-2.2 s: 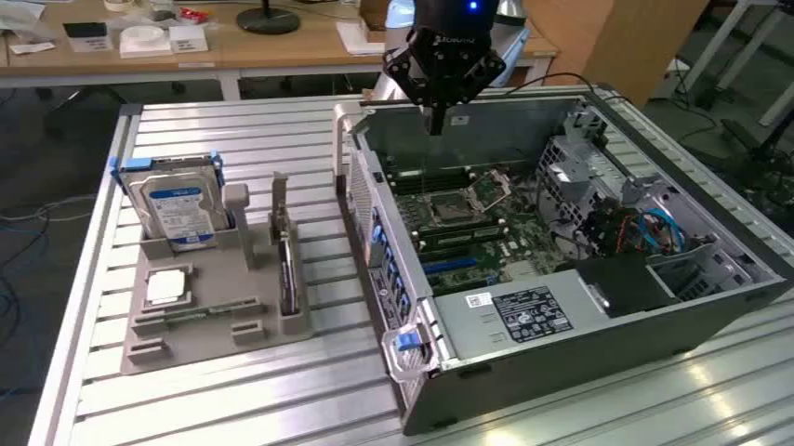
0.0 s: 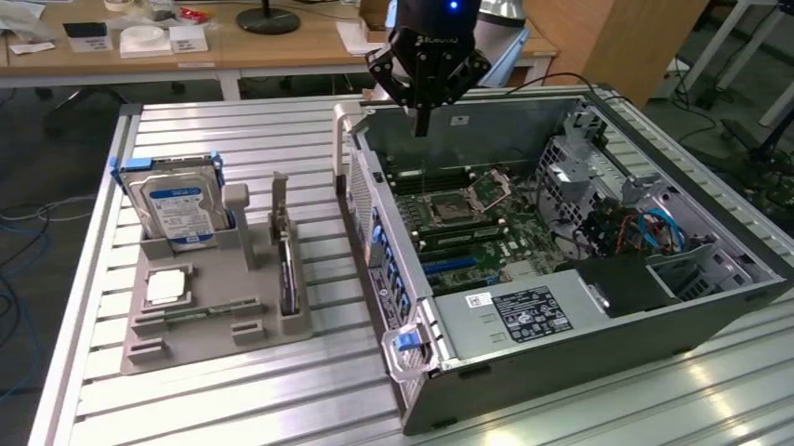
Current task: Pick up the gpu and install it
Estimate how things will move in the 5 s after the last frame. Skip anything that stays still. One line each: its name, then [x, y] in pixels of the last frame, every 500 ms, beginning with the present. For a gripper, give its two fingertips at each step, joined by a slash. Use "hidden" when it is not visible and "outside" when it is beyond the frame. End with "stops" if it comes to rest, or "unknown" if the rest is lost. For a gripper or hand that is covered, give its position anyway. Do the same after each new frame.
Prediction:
gripper: [417, 135]/[416, 135] [413, 135]/[413, 135] [410, 135]/[410, 135] [407, 136]/[406, 136] [403, 136]/[403, 136] [400, 136]/[399, 136] [395, 137]/[395, 137] [392, 137]/[391, 137] [387, 138]/[386, 138] [382, 138]/[382, 138] [377, 139]/[377, 139]

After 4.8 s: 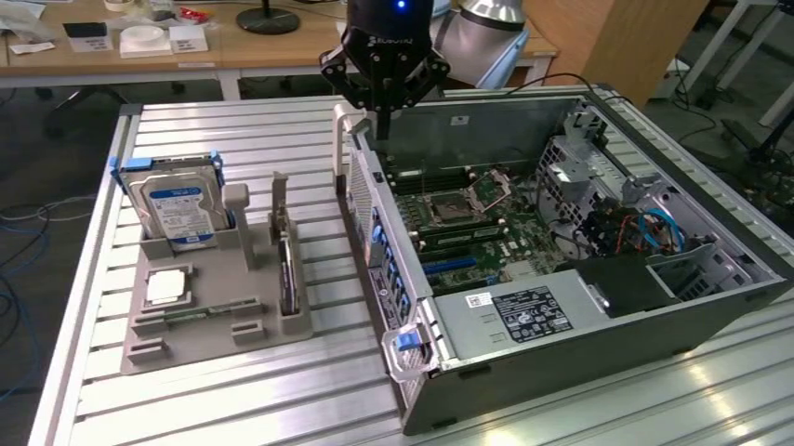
gripper: [379, 138]/[379, 138] [375, 139]/[374, 139] [370, 140]/[369, 140] [365, 140]/[365, 140] [361, 141]/[360, 141] [356, 142]/[355, 142] [350, 143]/[349, 143] [344, 143]/[343, 144] [339, 144]/[338, 144] [332, 145]/[331, 145] [319, 147]/[319, 147]

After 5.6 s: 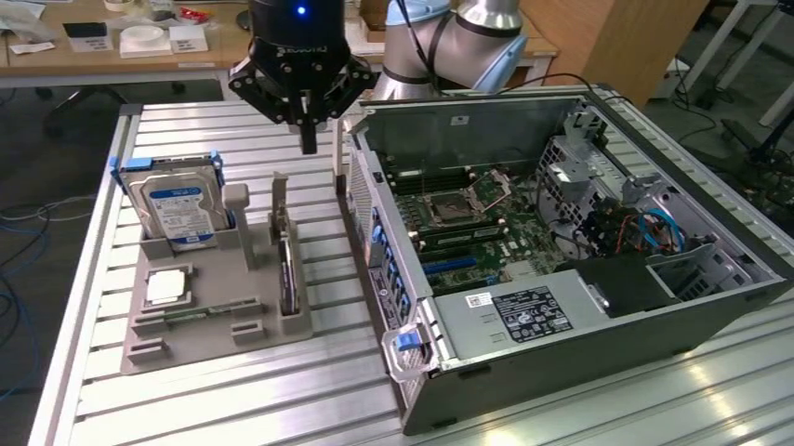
gripper: [308, 153]/[307, 153] [297, 158]/[296, 158] [283, 163]/[282, 163] [267, 167]/[266, 167] [259, 169]/[259, 169] [259, 169]/[259, 169] [259, 169]/[259, 169] [263, 169]/[254, 169] [273, 167]/[245, 170] [281, 165]/[235, 170] [286, 165]/[229, 171]

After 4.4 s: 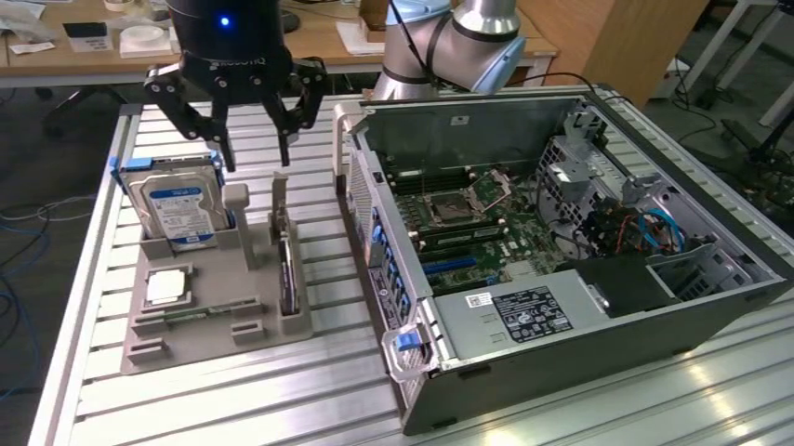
gripper: [281, 165]/[236, 170] [286, 164]/[229, 171] [286, 167]/[229, 173] [286, 172]/[229, 178] [286, 176]/[230, 182] [286, 179]/[231, 185] [287, 182]/[232, 188] [287, 186]/[232, 192] [287, 189]/[233, 195] [287, 192]/[234, 199] [287, 197]/[234, 203]

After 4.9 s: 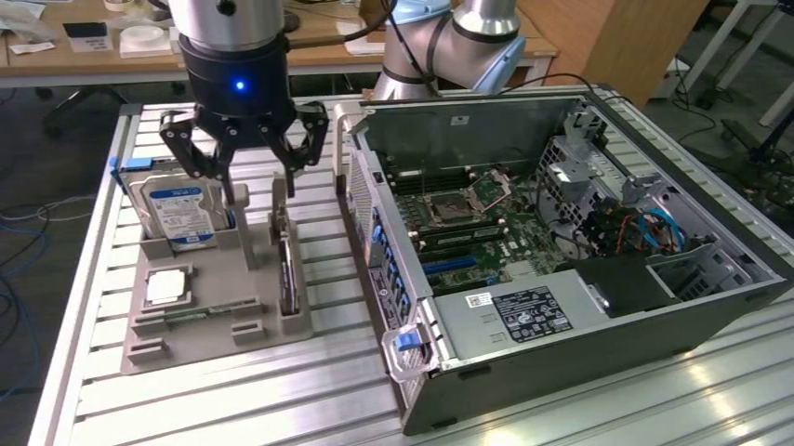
gripper: [287, 196]/[234, 202] [288, 201]/[235, 207] [289, 205]/[237, 211] [292, 208]/[241, 214] [295, 214]/[244, 221] [299, 220]/[249, 227] [300, 226]/[251, 233] [301, 230]/[252, 237] [302, 234]/[253, 241] [302, 237]/[254, 244] [303, 243]/[255, 250]

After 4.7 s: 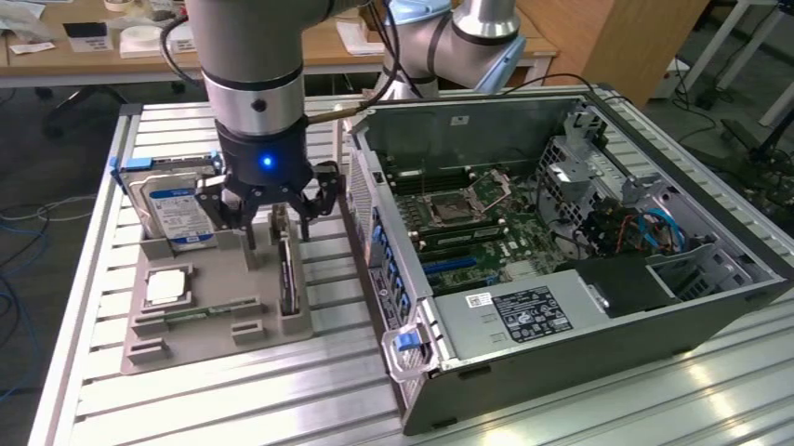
gripper: [302, 239]/[254, 246] [303, 246]/[256, 253] [304, 251]/[258, 258] [306, 255]/[260, 263] [307, 259]/[262, 267] [308, 261]/[264, 268] [308, 262]/[263, 269] stops

